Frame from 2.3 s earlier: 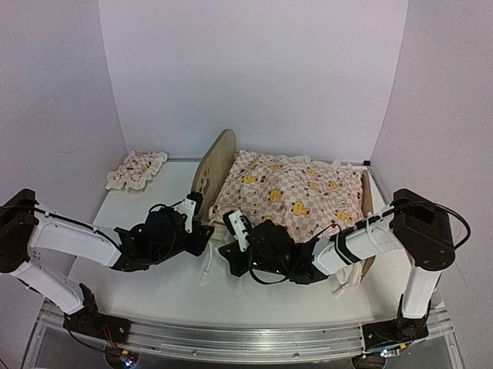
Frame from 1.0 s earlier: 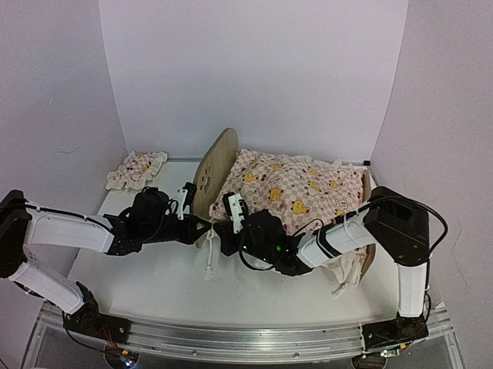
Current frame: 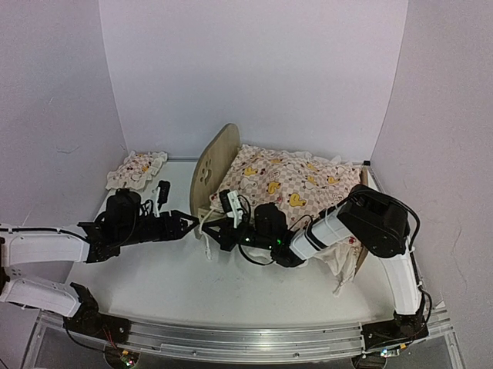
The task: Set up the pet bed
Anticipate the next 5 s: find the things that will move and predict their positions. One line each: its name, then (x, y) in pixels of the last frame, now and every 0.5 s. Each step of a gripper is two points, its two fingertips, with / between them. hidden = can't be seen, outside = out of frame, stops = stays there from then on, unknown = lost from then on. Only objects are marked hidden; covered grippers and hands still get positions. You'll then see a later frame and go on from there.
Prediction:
robot's left gripper: (187, 223)/(197, 221) (187, 229)/(191, 223) (197, 227)/(200, 220) (202, 228)/(203, 222) (200, 229)/(200, 228) (200, 231)/(200, 231) (196, 218)/(196, 218) (200, 168)/(200, 168) (199, 133)/(200, 133) (164, 161)/(180, 160) (172, 206)/(187, 203)
robot's right gripper: (204, 226)/(204, 226) (203, 226)/(203, 226) (203, 226)/(203, 226) (203, 227)/(203, 227) (203, 226)/(203, 226) (202, 246)/(213, 242) (204, 246)/(205, 246) (206, 234)/(206, 234) (213, 246)/(214, 246) (205, 255)/(227, 245) (208, 191)/(229, 186)

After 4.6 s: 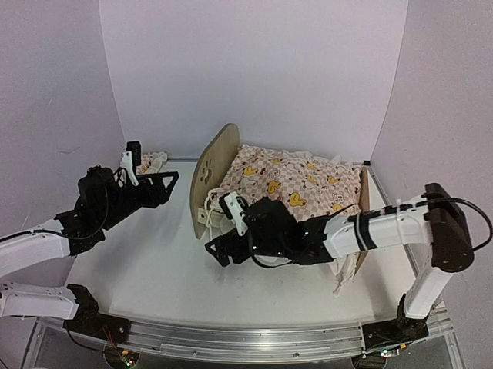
robot's left gripper: (162, 176)/(177, 175) (171, 208)/(186, 205) (169, 216)/(182, 212) (170, 217)/(183, 213) (169, 218)/(183, 214) (191, 240)/(204, 236) (221, 238)/(231, 233) (227, 228)/(232, 226) (209, 223)/(209, 223) (214, 250)/(214, 250) (193, 240)/(208, 240)
robot's right gripper: (207, 247)/(232, 233) (210, 180)/(229, 177) (210, 195)/(219, 191) (210, 193)/(211, 193) (185, 228)/(197, 218) (227, 220)/(250, 203) (262, 199)/(288, 185) (276, 192)/(302, 180) (276, 192)/(302, 181) (269, 202)/(294, 190) (266, 205)/(292, 193)

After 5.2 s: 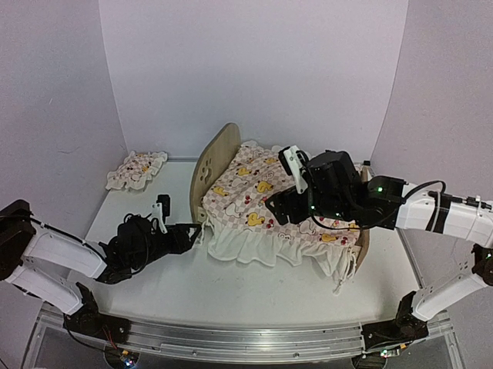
small ruffled duck-print pillow: (136, 170) (136, 170) (136, 170) (136, 170) (136, 170) (136, 170) (136, 170) (136, 170) (142, 140) (151, 103) (150, 109)
robot's left gripper: (190, 228)/(200, 227) (207, 223)/(212, 223) (211, 217)/(212, 217) (199, 216)/(199, 216) (189, 226)/(189, 226) (156, 191)/(177, 192) (120, 148)/(139, 144) (127, 169)/(142, 170) (136, 153)/(136, 153) (156, 86)/(157, 86) (145, 101)/(146, 101)
robot's right gripper: (266, 204)/(292, 192) (267, 202)/(293, 190) (271, 200)/(297, 189) (295, 242)/(315, 234) (323, 255)/(340, 253) (328, 216)/(354, 216) (315, 212)/(342, 206) (315, 201)/(343, 196) (322, 192)/(352, 189) (363, 182)/(389, 193) (350, 192)/(362, 197)

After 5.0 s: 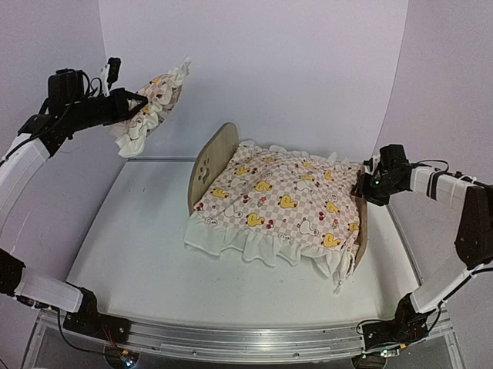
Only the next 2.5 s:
wooden pet bed frame: (277, 199) (207, 195) (167, 202) stops
large ruffled duck-print cushion: (276, 206) (208, 199) (166, 208) stops
small ruffled duck-print pillow: (150, 108) (136, 128) (142, 155) (120, 175) (120, 183) (120, 183)
robot's left gripper: (146, 100)/(147, 100) (129, 119)/(130, 118) (137, 147)/(138, 147) (115, 167)/(116, 167) (108, 174)/(131, 172) (54, 64)/(82, 51)
robot's right gripper: (351, 192)/(364, 198) (286, 189)/(294, 191) (234, 184)/(254, 189) (283, 157)/(315, 163) (334, 160)/(368, 164) (418, 113)/(444, 124)

